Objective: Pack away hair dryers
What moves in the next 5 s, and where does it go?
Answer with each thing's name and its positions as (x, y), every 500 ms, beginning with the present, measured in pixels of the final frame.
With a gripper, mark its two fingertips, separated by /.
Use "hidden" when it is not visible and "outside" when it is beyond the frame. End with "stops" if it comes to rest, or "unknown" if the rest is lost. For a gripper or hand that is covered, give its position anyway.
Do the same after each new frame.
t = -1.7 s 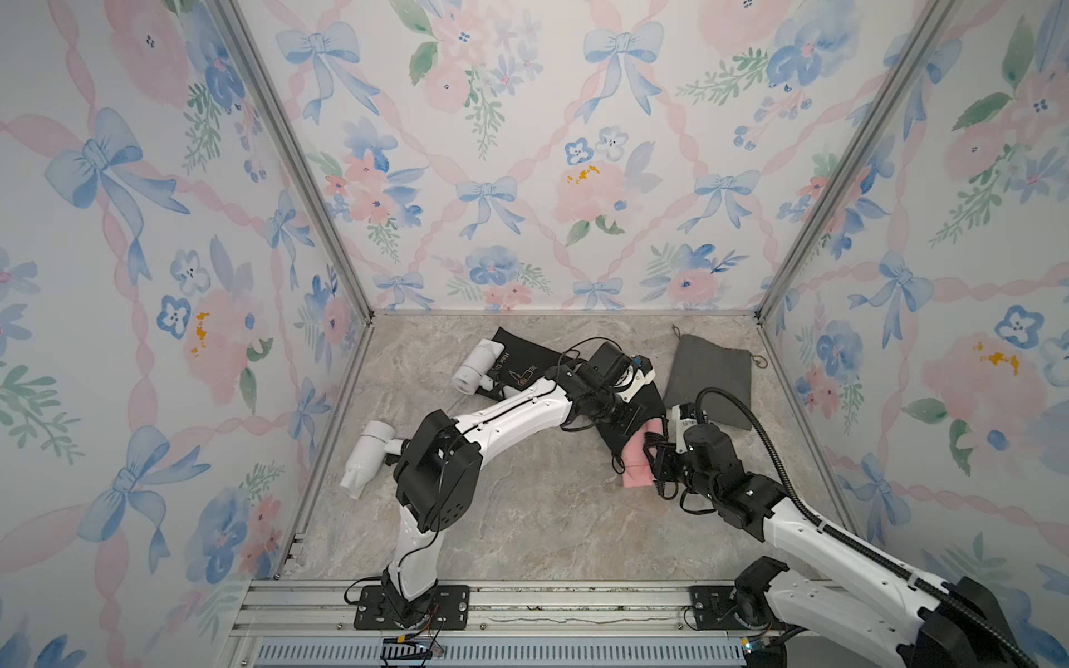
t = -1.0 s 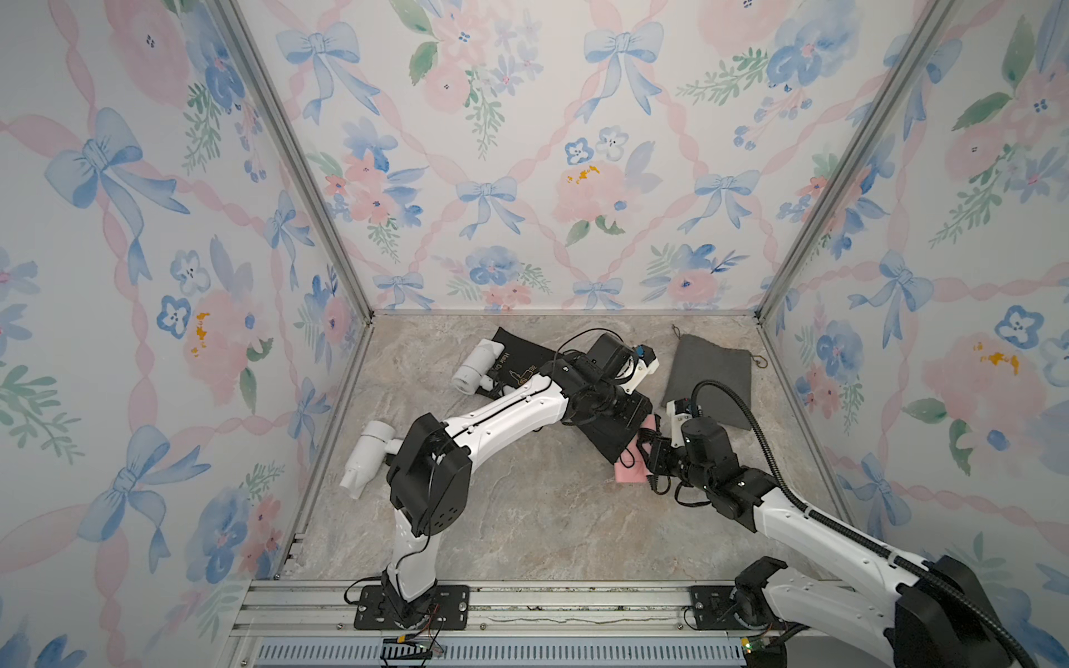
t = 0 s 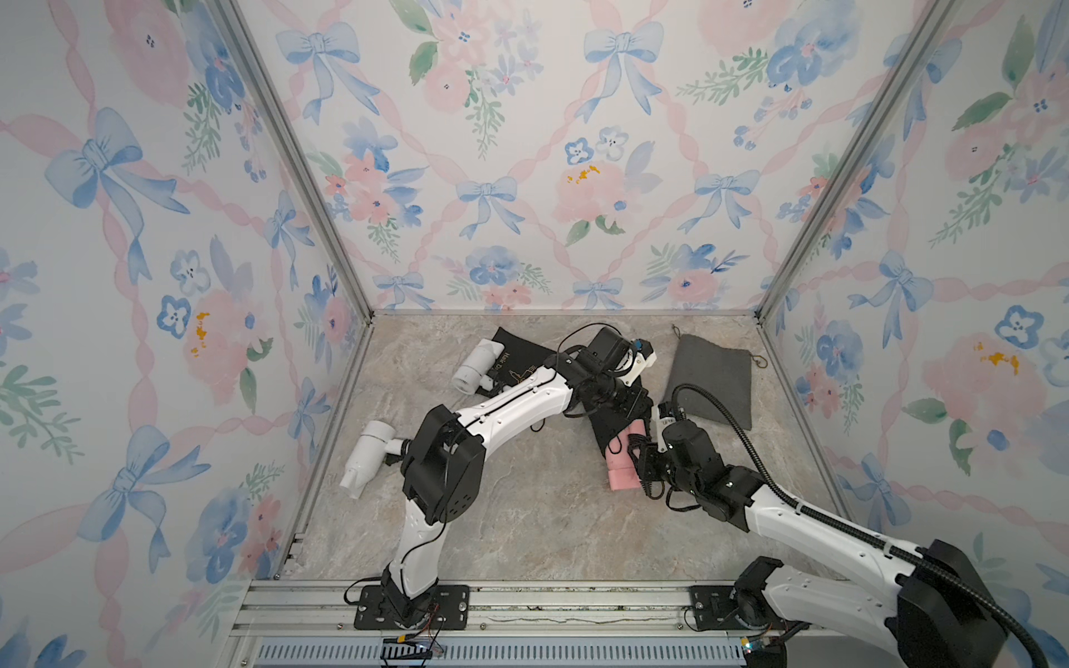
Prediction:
pink hair dryer: (628, 454) (638, 444) (643, 448) (645, 458) (639, 459) (635, 456) (634, 450) (637, 448) stops
robot's right gripper: (630, 448)/(644, 448) (646, 434)/(660, 435) (646, 445)/(660, 447) (652, 463)/(667, 462) (643, 457)/(659, 453) (635, 450)/(650, 444) (635, 451)/(649, 444) (639, 447)/(654, 441) stops

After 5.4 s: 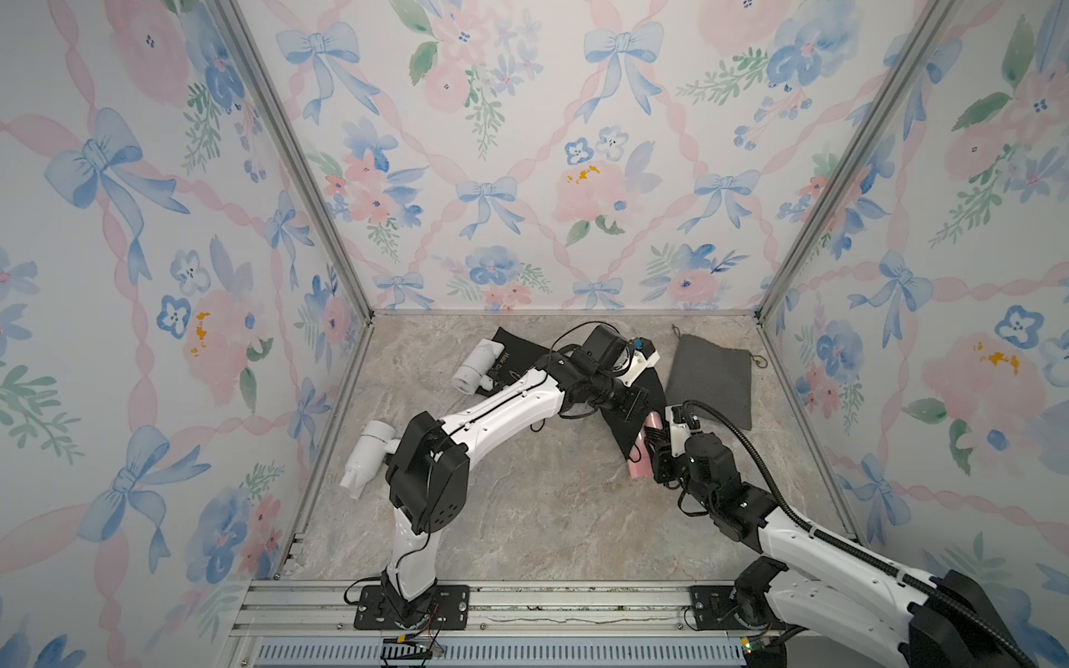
pink hair dryer: (646, 446) (645, 438) (643, 431) hidden hidden (631, 416) stops
robot's left gripper: (649, 410)/(650, 410) (641, 435)/(642, 435) (640, 437)/(641, 437) (643, 414)/(644, 415) (635, 392)/(636, 393) (630, 395)/(631, 396) (618, 398)/(630, 402) (583, 413)/(605, 424) (596, 446)/(616, 462) (605, 453)/(606, 453) (598, 444)/(598, 444)
robot's right gripper: (646, 440)/(662, 437) (650, 429)/(664, 429) (651, 418)/(662, 423) (642, 402)/(652, 410) (626, 404)/(651, 419) (649, 437)/(682, 445) (662, 427)/(692, 434) (670, 413)/(691, 427) (669, 415)/(685, 430) (670, 416)/(687, 431) (671, 422)/(680, 444)

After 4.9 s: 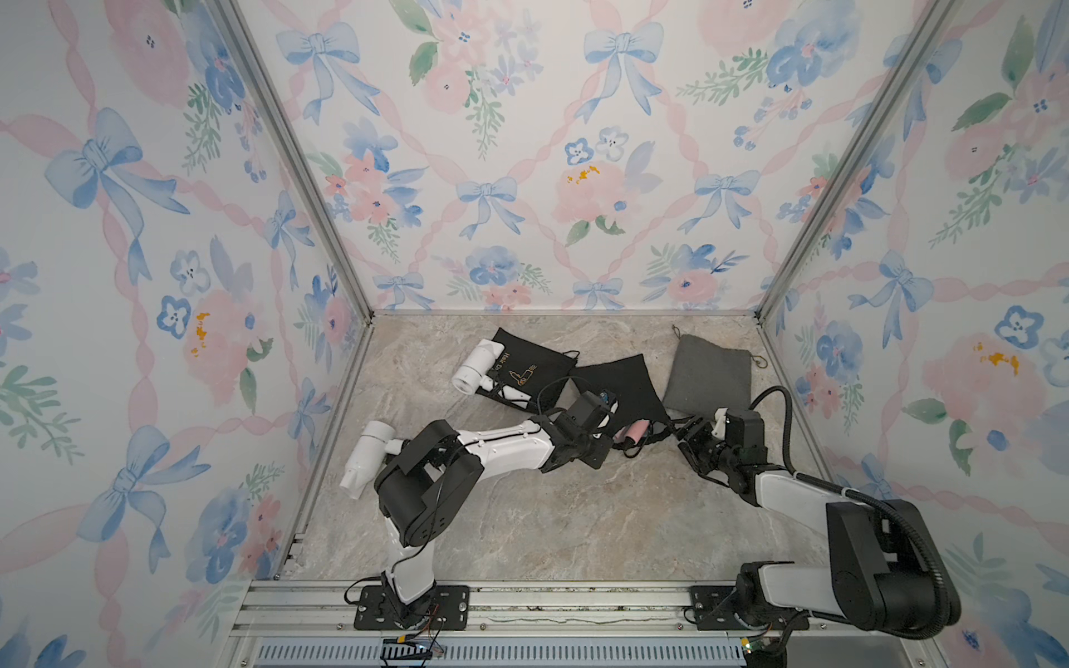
pink hair dryer: (630, 423) (626, 424) (626, 424) (628, 405) (630, 385) hidden hidden hidden hidden hidden hidden
black drawstring bag: (621, 397) (621, 399) (621, 399) (625, 389) (629, 379) (626, 373) (622, 367) (618, 363) stops
robot's left gripper: (600, 445)/(601, 445) (587, 439)/(588, 439) (587, 437)/(588, 438) (587, 435)/(588, 436) (594, 377)/(595, 377) (585, 349)/(586, 349) (581, 306)/(583, 306) (546, 328)/(547, 329) (533, 335)/(534, 335) (521, 336)/(522, 337) (513, 337)/(514, 337)
robot's right gripper: (669, 423)/(680, 444) (672, 418)/(676, 441) (672, 411)/(670, 430) (668, 421)/(668, 422) (677, 370)/(677, 371) (687, 337)/(687, 338) (709, 308)/(710, 308) (735, 345)/(734, 346) (746, 336)/(746, 336) (736, 299)/(735, 300) (747, 288)/(746, 288)

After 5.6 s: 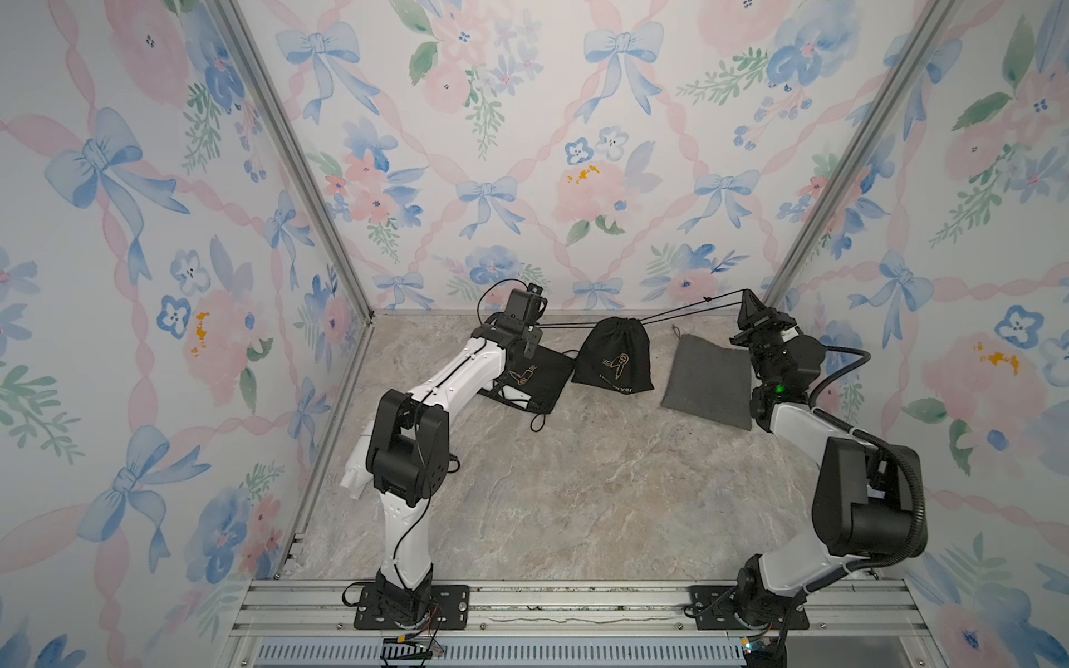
black drawstring bag: (613, 356) (617, 362) (620, 372) (621, 382) stops
white folding hair dryer: (389, 454) (389, 454) (389, 454) (389, 454) (389, 454) (389, 454) (389, 454) (389, 454) (393, 454) (401, 453) (435, 449)
robot's left gripper: (516, 331)/(517, 332) (549, 330)/(550, 330) (583, 320)/(584, 321) (574, 314)/(609, 320) (502, 326)/(541, 326) (431, 383)/(469, 370) (348, 422)/(377, 388) (342, 440)/(366, 402) (343, 438)/(366, 400) (343, 436)/(366, 398) (356, 418)/(380, 382)
robot's right gripper: (750, 290)/(749, 291) (742, 297)/(742, 297) (723, 304)/(724, 307) (700, 308)/(723, 330) (631, 354)/(665, 355) (528, 399)/(554, 376) (447, 447)/(465, 413) (421, 465)/(437, 432) (412, 465)/(426, 436) (417, 461)/(425, 447) (472, 475)/(479, 462)

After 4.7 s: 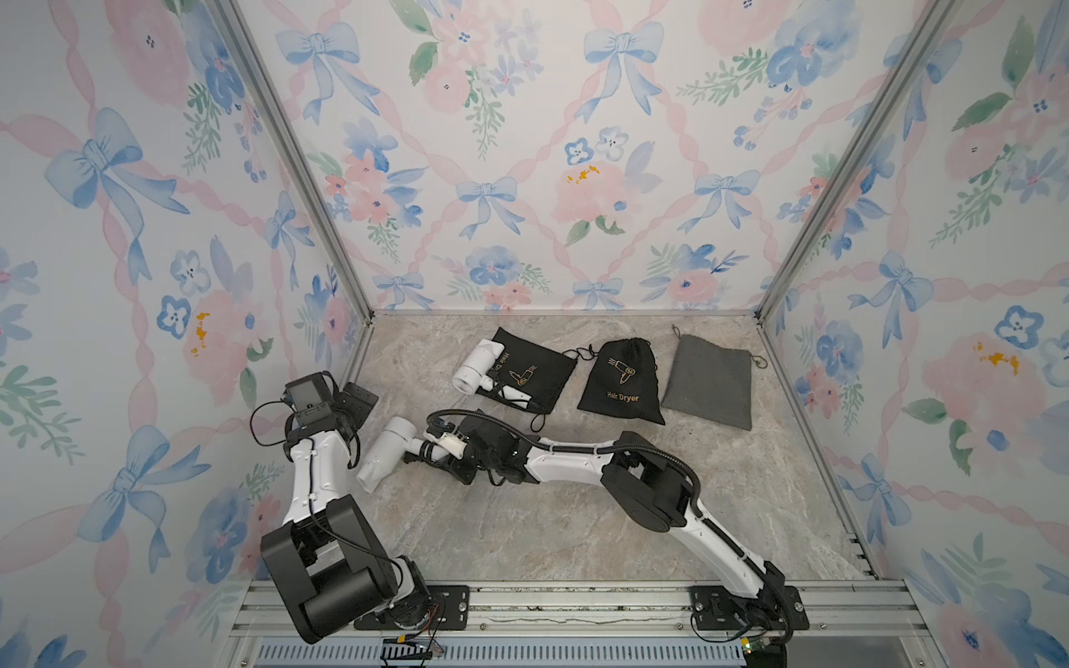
white folding hair dryer: (404, 453) (455, 447) (506, 442) (547, 438) (549, 442) (550, 441) (558, 433) (568, 424) (578, 414) (584, 398) (573, 393)
robot's left gripper: (344, 434)/(366, 396) (382, 408)/(409, 377) (435, 401)/(468, 378) (464, 390)/(500, 374) (471, 389)/(508, 378) (475, 389)/(512, 380) (480, 390)/(517, 382) (482, 389)/(519, 381) (527, 381)/(559, 388) (560, 363)/(582, 380) (570, 370)/(588, 386)
robot's right gripper: (434, 465)/(441, 452) (501, 478)/(508, 465) (556, 471)/(565, 460) (573, 465)/(585, 455) (572, 483)/(588, 469) (563, 478)/(584, 460) (566, 474)/(586, 458) (572, 466)/(584, 457) (599, 442)/(611, 429) (611, 424)/(623, 409) (597, 414)/(607, 397)

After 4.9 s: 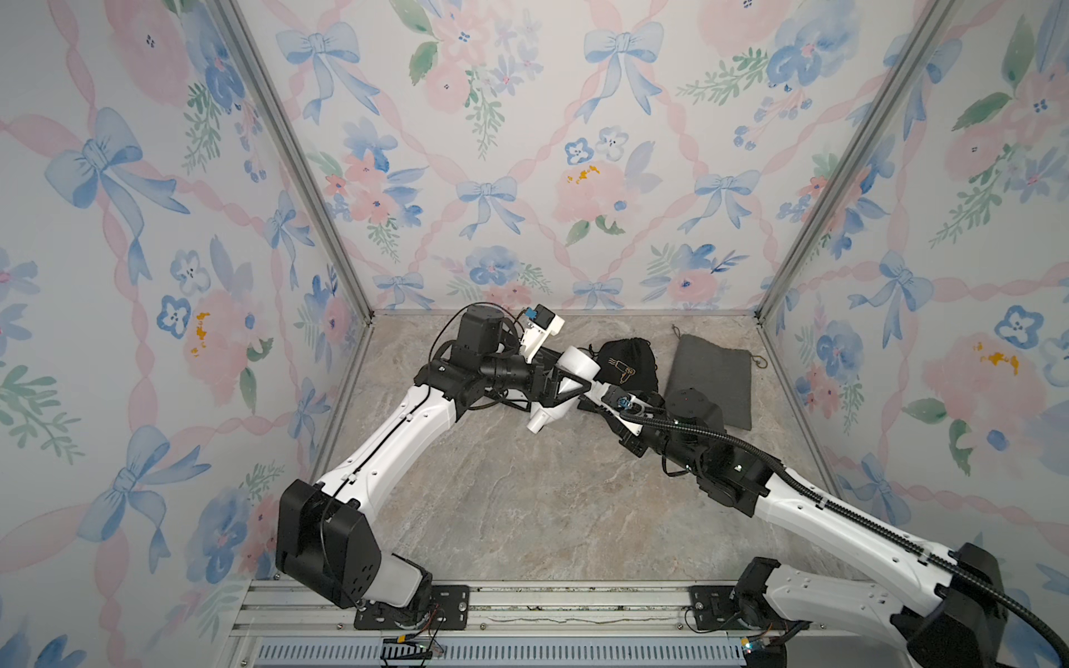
white folding hair dryer: (575, 392) (568, 397) (568, 392) (570, 376) (579, 363) (578, 366) (578, 371) (581, 375) (587, 377) (590, 371) (598, 359)
robot's left gripper: (569, 369)/(588, 386) (570, 375)/(587, 388) (571, 372)/(584, 382) (571, 351)/(590, 359) (575, 338)/(598, 344) (574, 339)/(598, 346) (568, 343)/(593, 347) (570, 344)/(594, 348) (584, 350)/(607, 354) (587, 347)/(610, 351) (592, 334)/(611, 333)
robot's right gripper: (600, 411)/(611, 394) (597, 412)/(606, 394) (597, 406)/(607, 388) (594, 383)/(609, 369) (587, 367)/(605, 364) (581, 366)/(599, 366) (584, 377)/(613, 376) (629, 395)/(656, 398) (610, 399)/(636, 400) (611, 404)/(637, 404) (635, 393)/(657, 389)

